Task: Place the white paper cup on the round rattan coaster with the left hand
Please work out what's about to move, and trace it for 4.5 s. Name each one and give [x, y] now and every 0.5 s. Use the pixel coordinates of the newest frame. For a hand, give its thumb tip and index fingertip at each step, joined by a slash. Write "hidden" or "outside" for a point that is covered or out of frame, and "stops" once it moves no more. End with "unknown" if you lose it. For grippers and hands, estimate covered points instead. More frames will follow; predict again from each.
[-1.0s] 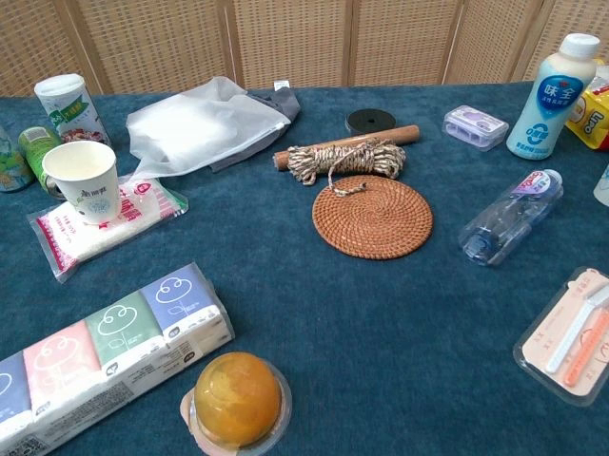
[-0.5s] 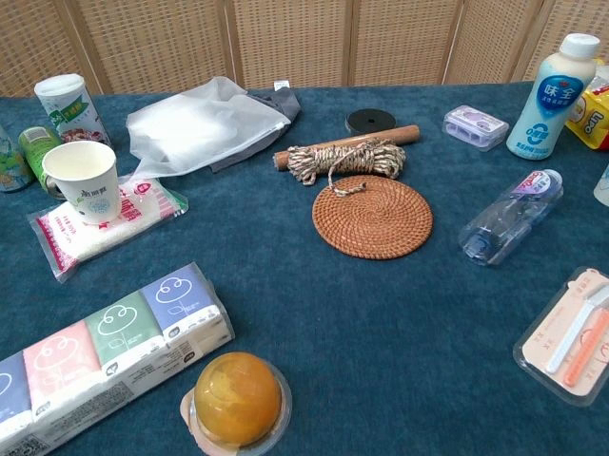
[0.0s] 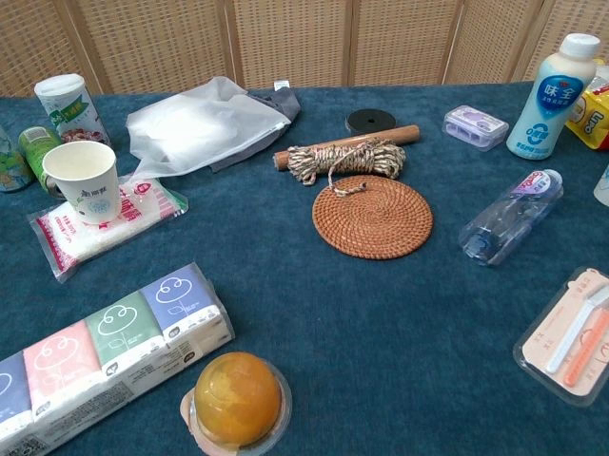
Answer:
white paper cup: [86, 181] [86, 181] [87, 180] [99, 172] [152, 149] [272, 149] [352, 172] [376, 182] stops
left robot hand: outside [39, 199]/[79, 107] [83, 198]/[114, 112] [107, 191]/[135, 119] [162, 166]/[184, 98] [281, 166]/[301, 106] [358, 187]/[379, 132] [382, 197]/[403, 138] [367, 189]/[399, 108] [314, 152]/[354, 58]

